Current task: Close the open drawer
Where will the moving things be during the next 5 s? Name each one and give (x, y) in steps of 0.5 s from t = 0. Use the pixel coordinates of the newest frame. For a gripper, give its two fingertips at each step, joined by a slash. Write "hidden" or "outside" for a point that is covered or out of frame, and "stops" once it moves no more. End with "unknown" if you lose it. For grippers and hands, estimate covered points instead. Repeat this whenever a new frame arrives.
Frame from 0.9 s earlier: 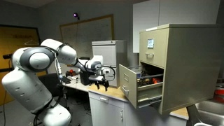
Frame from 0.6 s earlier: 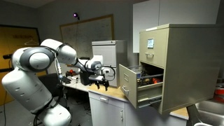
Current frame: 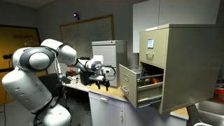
beige filing cabinet drawer: (141, 84) (141, 84) (141, 84) (145, 84) (149, 83) (151, 82) (154, 82) (155, 81) (157, 81) (158, 81) (159, 80)
gripper: (107, 90)/(100, 89) (111, 86)/(105, 87) (115, 81)/(114, 82) (124, 78)/(124, 78) (131, 77)/(131, 77) (138, 73)/(138, 74) (140, 73)/(140, 73) (143, 74)/(143, 74) (143, 74)/(142, 74) (144, 74)/(144, 74) (146, 73)/(146, 73)

